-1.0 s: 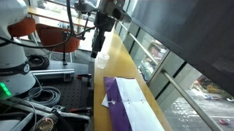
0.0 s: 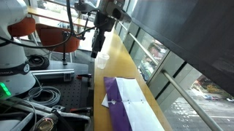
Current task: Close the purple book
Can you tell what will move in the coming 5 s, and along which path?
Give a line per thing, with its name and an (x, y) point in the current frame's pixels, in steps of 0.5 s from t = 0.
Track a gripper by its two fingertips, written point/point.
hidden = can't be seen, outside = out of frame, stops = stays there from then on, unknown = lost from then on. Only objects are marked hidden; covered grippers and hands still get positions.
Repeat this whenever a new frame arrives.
purple book: (129, 106) (129, 106) (129, 106) (129, 106) (129, 106) (129, 106) (129, 106) (129, 106) (127, 104) (128, 108) (131, 113)
gripper: (93, 57)/(94, 49) (93, 57)/(94, 49) (107, 68)/(105, 58) (137, 89)/(132, 77) (158, 116)/(151, 99) outside/(156, 118) outside/(155, 126) outside/(153, 128) outside (163, 129)/(163, 129) (181, 129)/(180, 128)

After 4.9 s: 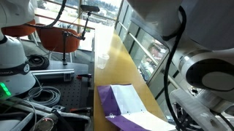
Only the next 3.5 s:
purple book: (129, 112) (140, 120) (140, 116) (135, 111) (130, 110) (126, 108) stops
gripper: (178, 129)/(177, 129) (194, 110)/(193, 110) (174, 95)/(174, 95) (159, 84)/(158, 84) (148, 78)/(143, 75) (150, 72)/(141, 63) (145, 66)/(136, 55) (126, 59)/(121, 49)

